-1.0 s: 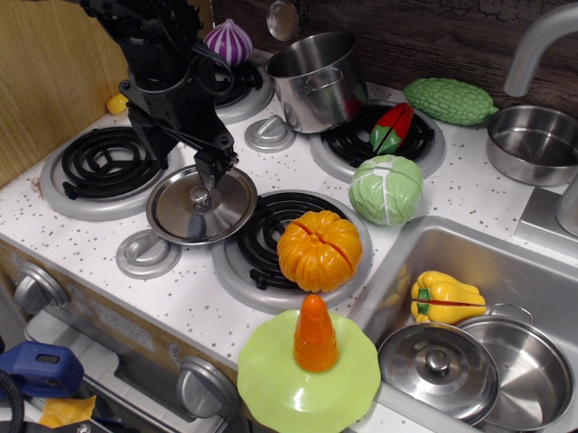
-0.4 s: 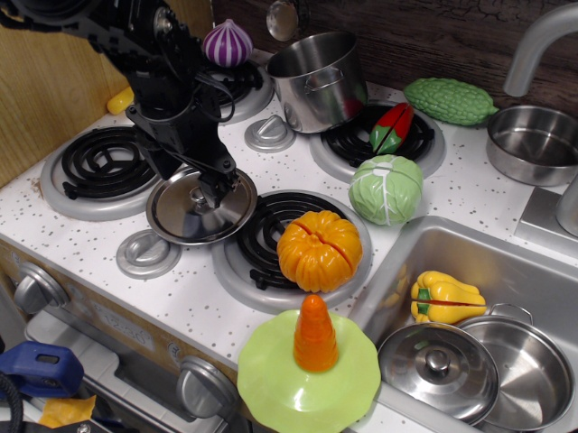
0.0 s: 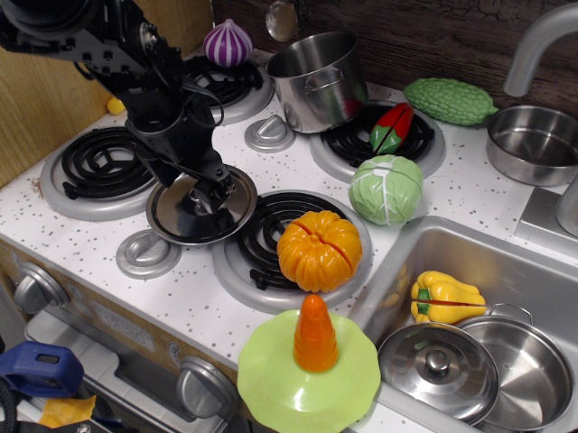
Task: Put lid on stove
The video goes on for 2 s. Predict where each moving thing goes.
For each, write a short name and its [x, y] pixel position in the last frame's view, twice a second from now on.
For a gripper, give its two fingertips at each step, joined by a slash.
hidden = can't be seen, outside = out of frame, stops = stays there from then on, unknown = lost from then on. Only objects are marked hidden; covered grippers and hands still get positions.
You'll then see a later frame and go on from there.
steel pot lid: [201, 204] [204, 198] [202, 187] [189, 168] [144, 148]
black robot gripper: [168, 187]/[210, 211] [173, 194]/[210, 217] [182, 189]/[200, 201] [169, 169]/[186, 180] [123, 148]/[139, 160]

